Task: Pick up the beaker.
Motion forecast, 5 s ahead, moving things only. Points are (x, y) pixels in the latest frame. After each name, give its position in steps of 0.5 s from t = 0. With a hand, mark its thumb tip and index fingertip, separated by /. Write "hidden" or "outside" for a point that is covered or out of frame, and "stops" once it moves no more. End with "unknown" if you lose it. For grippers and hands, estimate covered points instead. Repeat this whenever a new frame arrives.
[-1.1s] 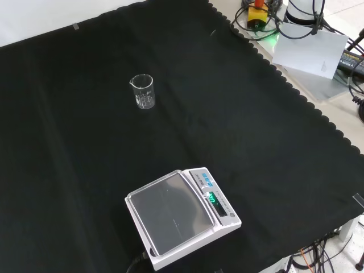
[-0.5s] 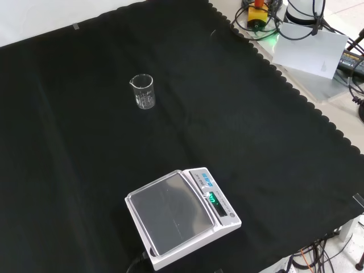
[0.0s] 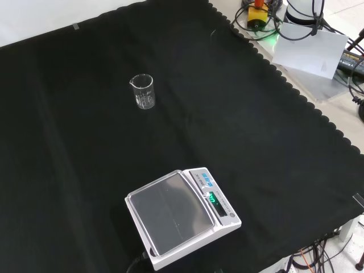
white five-fingered robot hand: outside (184, 19)/(129, 1) (174, 44)/(117, 29) (167, 65)/(112, 54) (164, 75)/(110, 65) (160, 85)/(110, 74) (158, 91)/(109, 82) (156, 96)/(107, 87) (155, 98)/(108, 92) (157, 99)/(113, 96) (157, 99)/(121, 96)

